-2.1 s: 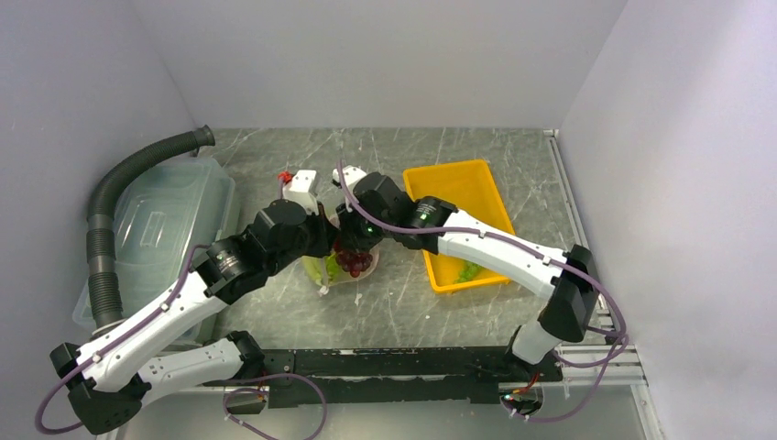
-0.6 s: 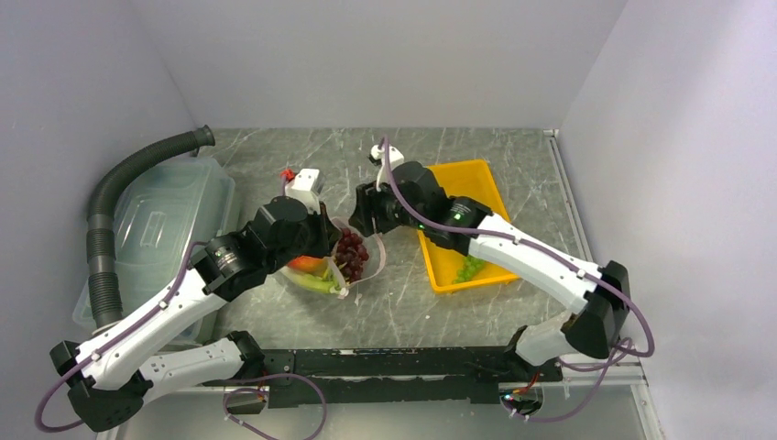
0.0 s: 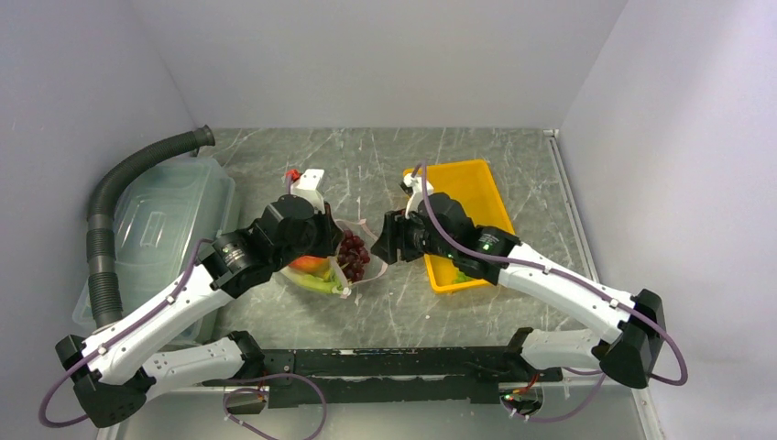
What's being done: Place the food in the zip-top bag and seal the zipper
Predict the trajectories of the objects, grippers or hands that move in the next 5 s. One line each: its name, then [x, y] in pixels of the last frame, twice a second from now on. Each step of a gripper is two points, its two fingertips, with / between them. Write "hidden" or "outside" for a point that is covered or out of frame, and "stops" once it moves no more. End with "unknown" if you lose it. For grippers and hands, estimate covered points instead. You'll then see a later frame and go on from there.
clear zip-top bag: [335, 256] [335, 256] [342, 251] [349, 246] [354, 240] [354, 230] [347, 229] [337, 236] [333, 242] [337, 247] [338, 250]
dark red grape bunch: [352, 255] [352, 255] [351, 247] [349, 239] [349, 230] [351, 217] [347, 215] [338, 223] [337, 229] [343, 235] [345, 239]
red-orange mango: [311, 261] [311, 261] [321, 267] [332, 273] [341, 278] hidden hidden [313, 252] stops
pale green celery stalk: [313, 281] [313, 281] [329, 279] [344, 278] [356, 274] [352, 255] [343, 252] [331, 261] [326, 266] stops
yellow banana bunch: [322, 269] [322, 269] [335, 263] [348, 258] [360, 251] [365, 240] [352, 236] [324, 239] hidden hidden hidden
robot's left gripper: [343, 234]/[343, 234] [343, 234]/[343, 234] [338, 231]/[338, 231] [325, 221]/[325, 221] [335, 236]/[335, 236] [336, 214]/[336, 214] [315, 206]/[315, 206] [323, 202]/[323, 202] [342, 217]/[342, 217] [351, 223]/[351, 223] [349, 225]/[349, 225]
robot's right gripper: [373, 248]/[391, 242] [374, 255]/[384, 254] [375, 239]/[375, 239] [372, 199]/[372, 199] [373, 220]/[373, 220] [375, 195]/[375, 195] [374, 195]/[374, 195] [363, 215]/[364, 215] [377, 230]/[380, 229] [392, 221]/[414, 215] [431, 222]/[463, 219]

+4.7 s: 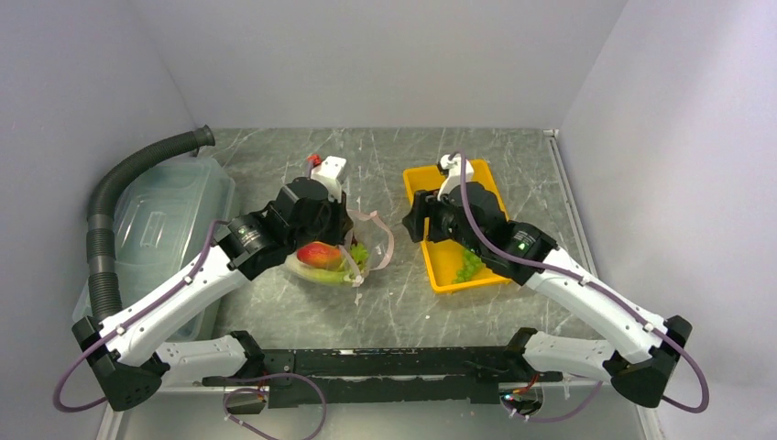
green grape bunch: [470, 260] [470, 260] [470, 260] [468, 260] [464, 259] [463, 252] [460, 222] [439, 225] [411, 248] [386, 282] [374, 284]
robot's left gripper: [352, 223]/[352, 223] [349, 226]/[349, 226] [350, 228]/[350, 228] [348, 231]/[348, 231] [349, 231]/[349, 231] [348, 233]/[348, 233] [349, 234]/[349, 234] [351, 235]/[351, 235] [352, 234]/[352, 234] [350, 239]/[350, 239] [351, 244]/[351, 244]
robot's right gripper: [405, 219]/[430, 213] [442, 231]/[476, 230] [451, 249]/[486, 251] [455, 258]/[488, 263] [462, 255]/[477, 258] [470, 249]/[471, 250] [470, 220]/[472, 220] [449, 220]/[450, 220] [416, 243]/[417, 242] [392, 274]/[392, 273] [373, 272]/[373, 271]

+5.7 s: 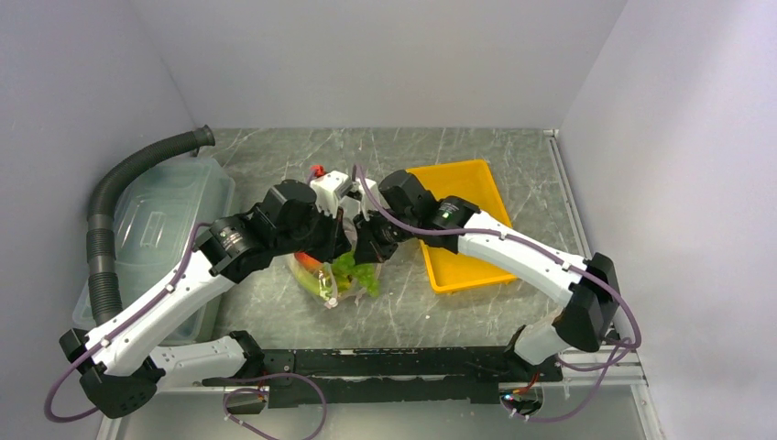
clear zip-top bag: [333, 263] [336, 262] [338, 262] [339, 261] [342, 260] [346, 259] [347, 258] [348, 264] [343, 298] [345, 306] [356, 325]
green grape bunch: [362, 271] [357, 266] [352, 264] [348, 266] [347, 261] [346, 259] [344, 263] hidden [347, 346] [349, 345] hidden
dark red grape bunch: hidden hidden hidden hidden hidden [351, 242] hidden hidden [370, 323] [375, 320] hidden
pale green celery stalk: [316, 281] [320, 281] [321, 282] [318, 281] [324, 281] [331, 283] [330, 283] [328, 285] [320, 303] [322, 317] [339, 348]
yellow banana bunch: hidden hidden hidden hidden hidden [346, 281] [343, 280] [348, 286] [344, 313] [348, 324] [367, 342]
robot's left gripper: [351, 247]/[351, 247] [353, 245]/[353, 245] [354, 242]/[354, 242] [348, 233]/[348, 233] [344, 228]/[344, 228] [343, 226]/[343, 226] [343, 226]/[343, 226] [333, 219]/[342, 221] [287, 206]/[325, 212] [293, 215]/[325, 226] [328, 249]/[342, 272]
robot's right gripper: [356, 259]/[356, 258] [354, 238]/[355, 238] [348, 236]/[361, 231] [355, 224]/[370, 215] [351, 271]/[360, 251] [347, 302]/[352, 283] [351, 293]/[351, 292] [345, 275]/[345, 275] [340, 262]/[341, 262] [340, 280]/[340, 280] [354, 307]/[354, 307]

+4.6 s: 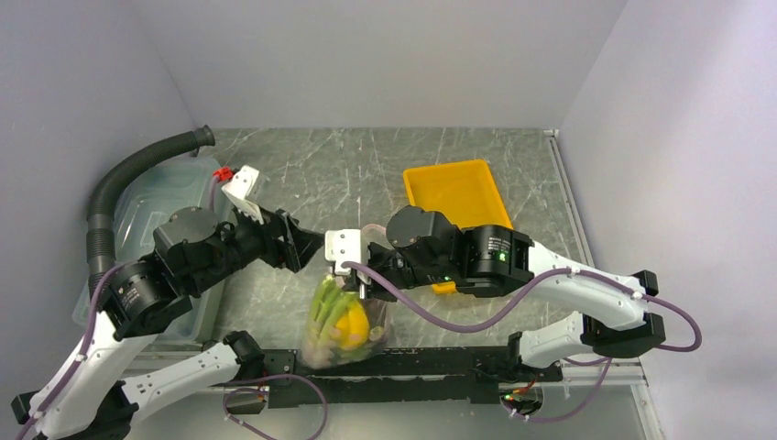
clear zip-top bag: [347, 305] [358, 329] [361, 336] [362, 338] [363, 338] [362, 324] [345, 280] [362, 257] [354, 248] [356, 251] [363, 260]
green grape bunch: [350, 344] hidden hidden hidden hidden hidden hidden hidden [327, 255] [331, 256] [338, 261]
red-orange mango: hidden hidden hidden hidden hidden hidden hidden [347, 289] [343, 282] [352, 283] [367, 288]
pale green celery stalk: [324, 320] [342, 354] [346, 360] [349, 362] [350, 362] [348, 338] [335, 282] [366, 285] [365, 281] [373, 283] [387, 288]
yellow banana bunch: [351, 326] [370, 345] [373, 352] [374, 354] [373, 355] [373, 343] [354, 302] [376, 290] hidden hidden [356, 256]
robot's left gripper: [300, 222]/[328, 236] [337, 261]/[345, 287] [340, 282]/[343, 313] [342, 296]/[343, 322] [342, 316]/[342, 316] [343, 290]/[343, 290] [342, 243]/[343, 243] [347, 216]/[347, 216] [348, 210]/[348, 210] [346, 207]/[346, 207] [341, 206]/[349, 206]
robot's right gripper: [344, 287]/[344, 286] [356, 313]/[356, 313] [361, 322]/[361, 322] [364, 324]/[364, 324] [365, 318]/[365, 318] [368, 298]/[375, 263] [350, 275]/[368, 243] [334, 258]/[365, 232] [337, 231]/[370, 213] [346, 216]/[348, 215] [355, 228]/[356, 227]

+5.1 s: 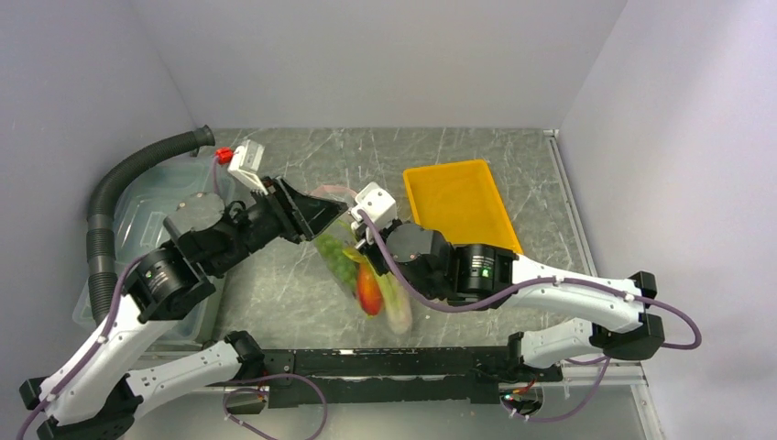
clear zip-top bag: [364, 261] [377, 296] [382, 321] [376, 336] [373, 338] [373, 334] [367, 329] [354, 316] [341, 320] [341, 315] [353, 334]
green grape bunch: [339, 261] [351, 301] [360, 335] [358, 356] [355, 356] [351, 350] [343, 342] [339, 333] [327, 335] [333, 334] [344, 353]
dark red grape bunch: hidden hidden [361, 310] [357, 331] [353, 331] [350, 326] [344, 319] [340, 309] [324, 311] [328, 311] [342, 329]
red-orange mango: [369, 289] [391, 318] [407, 338] [407, 352] [406, 349] [401, 347] [391, 344] [385, 331] [369, 333] [379, 329] [391, 342]
pale green celery stalk: [390, 289] [405, 310] [410, 323] [410, 336] [408, 334] [406, 331] [396, 326] [385, 310] [370, 312] [368, 308] [377, 323]
yellow banana bunch: [356, 256] [376, 296] [384, 321] [382, 336] [380, 335] [376, 332] [366, 327] [362, 316] [353, 318] [357, 316] [365, 333]
robot's left gripper: [334, 202]/[346, 203] [312, 198]/[334, 216] [351, 244]/[357, 277] [361, 278]/[357, 311] [361, 294]/[357, 313] [354, 307]/[354, 307] [346, 299]/[346, 299] [349, 289]/[349, 289] [347, 288]/[347, 288] [346, 289]/[346, 289] [349, 276]/[349, 294]
robot's right gripper: [360, 234]/[360, 233] [376, 262]/[376, 262] [377, 298]/[377, 297] [374, 311]/[374, 310] [371, 311]/[371, 310] [372, 309]/[372, 308] [371, 313]/[373, 286] [359, 305]/[365, 275] [359, 296]/[364, 277] [355, 288]/[356, 287] [359, 307]/[359, 306]

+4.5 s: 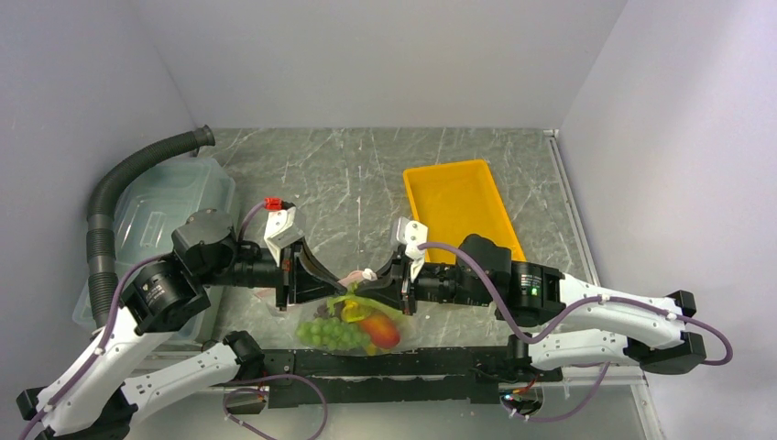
clear zip-top bag: [341, 315] [353, 334] [355, 340] [356, 343] [357, 341] [362, 336] [367, 332] [372, 327] [371, 328] [366, 333] [362, 337]
green grape bunch: [333, 334] [345, 354] [350, 361] [350, 363] [350, 362] [354, 356] [359, 351] [362, 347] [362, 348] [359, 352] [357, 356]
dark red grape bunch: [328, 311] [342, 329] [345, 337] [344, 340] [345, 338] [349, 333] [354, 328] [357, 323] [357, 323] [354, 326] [351, 329]
red-orange mango: [379, 329] [391, 343] [395, 347] [395, 349] [395, 347] [400, 344] [406, 340] [409, 336] [408, 335] [405, 335] [402, 335]
pale green celery stalk: [368, 308] [377, 323] [381, 331] [382, 333] [385, 332] [391, 328] [398, 324] [403, 320] [401, 318] [396, 318] [391, 318]
yellow banana bunch: [357, 316] [365, 333] [369, 339] [368, 340] [368, 338] [373, 333] [378, 328] [381, 324] [380, 323] [375, 326] [370, 328]
robot's left gripper: [346, 289]/[346, 289] [349, 276]/[349, 294] [363, 272]/[361, 299] [367, 286]/[361, 310] [366, 298]/[364, 305] [364, 303]/[364, 303] [367, 294]/[366, 295] [368, 290]/[368, 290] [367, 290]/[367, 290] [366, 294]/[366, 294] [360, 299]/[360, 299]
robot's right gripper: [355, 288]/[356, 287] [359, 307]/[359, 306] [363, 318]/[363, 317] [359, 317]/[359, 316] [358, 316]/[358, 315] [358, 314]/[358, 313] [369, 302]/[369, 302] [374, 293]/[375, 293] [371, 300]/[372, 293] [365, 304]/[368, 287] [362, 299]/[362, 299]

